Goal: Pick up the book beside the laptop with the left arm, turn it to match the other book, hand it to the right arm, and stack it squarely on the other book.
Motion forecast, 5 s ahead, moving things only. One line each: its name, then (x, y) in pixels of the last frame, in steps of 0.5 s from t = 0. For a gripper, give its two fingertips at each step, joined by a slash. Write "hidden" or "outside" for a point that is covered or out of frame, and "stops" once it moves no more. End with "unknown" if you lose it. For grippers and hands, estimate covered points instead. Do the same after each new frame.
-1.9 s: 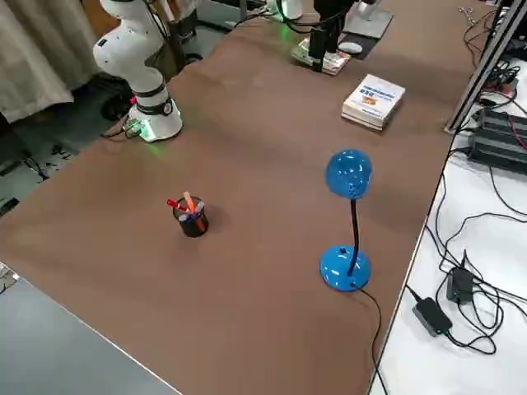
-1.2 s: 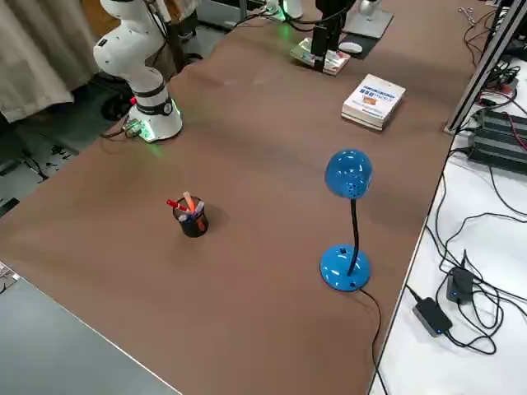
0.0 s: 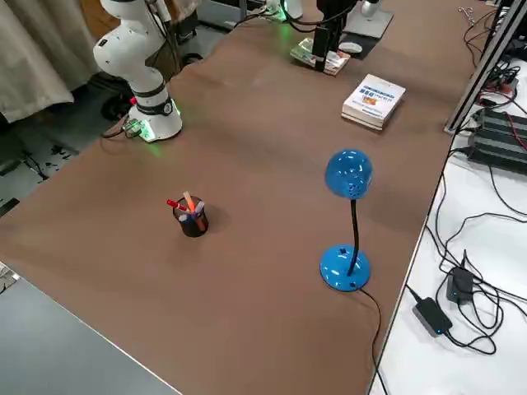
green and pink illustrated book: (319, 56) (320, 56) (320, 56) (321, 56) (321, 57) (327, 56) (341, 51) (354, 46) (365, 45) (373, 50) (381, 55)
robot's left gripper: outside (328, 12)/(329, 19) (317, 34)/(319, 40) (316, 37)/(317, 43) (315, 40)/(316, 46) (317, 46)/(317, 48) (329, 44)/(329, 46) (347, 32)/(348, 33) (362, 21)/(364, 23) (379, 19)/(381, 20) (390, 31)/(393, 33)
robot's right gripper: (320, 70)/(332, 53) (321, 69)/(333, 52) (321, 69)/(333, 52) (321, 69)/(333, 52) (321, 69)/(333, 52) (324, 69)/(335, 52) (324, 69)/(336, 52) (327, 67)/(339, 50) (326, 69)/(338, 51) (316, 80)/(331, 62) (309, 85)/(326, 67)

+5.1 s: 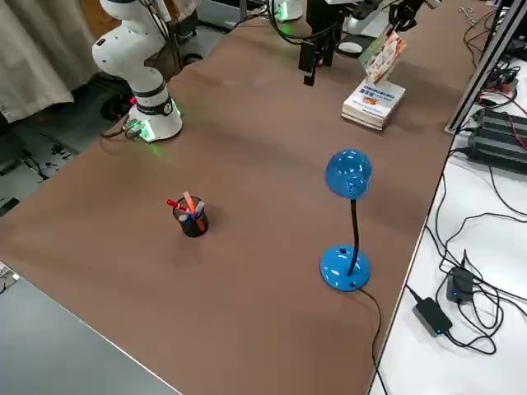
green and pink illustrated book: (383, 56) (378, 69) (376, 79) (380, 82) (384, 86) (379, 87) (375, 88) stops
robot's left gripper: (391, 32)/(393, 34) (392, 38)/(395, 40) (390, 56)/(393, 57) (395, 62)/(398, 63) (403, 63)/(407, 63) (397, 70)/(401, 70) (394, 72)/(397, 73) (392, 73)/(395, 74) (391, 73)/(395, 74) (385, 71)/(400, 74) (393, 53)/(409, 57)
robot's right gripper: (310, 85)/(326, 67) (310, 85)/(327, 67) (313, 83)/(329, 64) (313, 83)/(329, 65) (313, 86)/(329, 67) (313, 86)/(329, 68) (313, 86)/(329, 68) (313, 86)/(328, 68) (313, 87)/(329, 69) (318, 91)/(333, 72) (334, 88)/(350, 69)

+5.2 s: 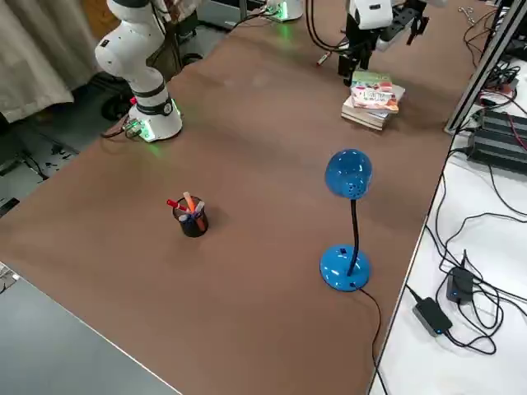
robot's left gripper: (393, 37)/(410, 42) outside outside outside outside outside outside stops
robot's right gripper: (347, 85)/(363, 69) (375, 85)/(375, 85) (389, 89)/(389, 89) (391, 89)/(391, 89) (389, 98)/(389, 98) (386, 100)/(386, 99) (385, 98)/(385, 97) (384, 100)/(384, 99) (384, 103)/(385, 102) (383, 107)/(384, 106) (381, 109)/(382, 108)

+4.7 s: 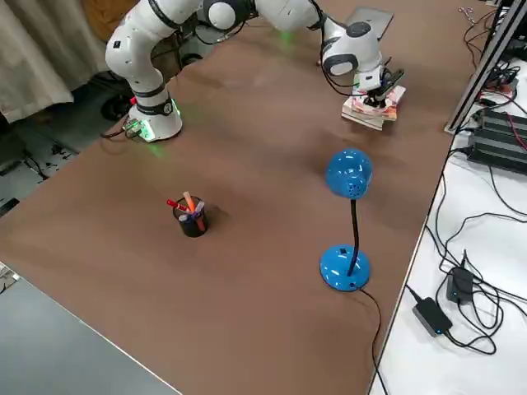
robot's right gripper: (383, 107)/(384, 106) (380, 110)/(381, 109) (380, 110)/(381, 109) (377, 108)/(378, 108) (375, 107)/(376, 107) (374, 106)/(375, 106) (381, 87)/(382, 87) (379, 84)/(380, 84) (385, 86)/(386, 86) (387, 87)/(388, 86) (390, 86)/(390, 86)

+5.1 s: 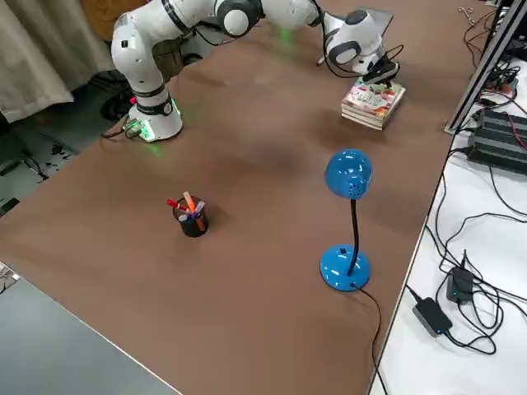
robot's right gripper: (390, 86)/(391, 86) (390, 87)/(391, 87) (391, 88)/(392, 87) (392, 87)/(392, 87) (392, 88)/(393, 87) (392, 88)/(393, 87) (392, 88)/(393, 87) (395, 82)/(396, 81) (405, 64)/(406, 63) (393, 77)/(398, 74) (368, 98)/(388, 81)

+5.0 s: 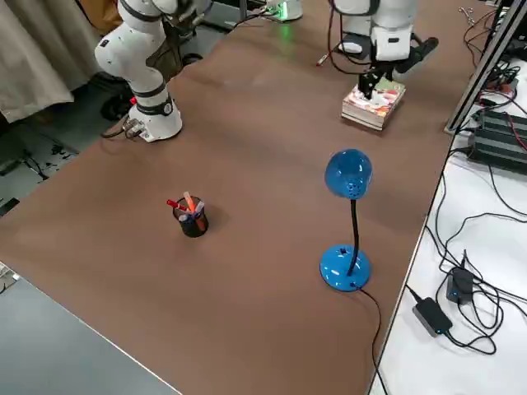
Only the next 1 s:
robot's right gripper: (368, 98)/(388, 81) (326, 90)/(344, 69) (305, 56)/(325, 37)

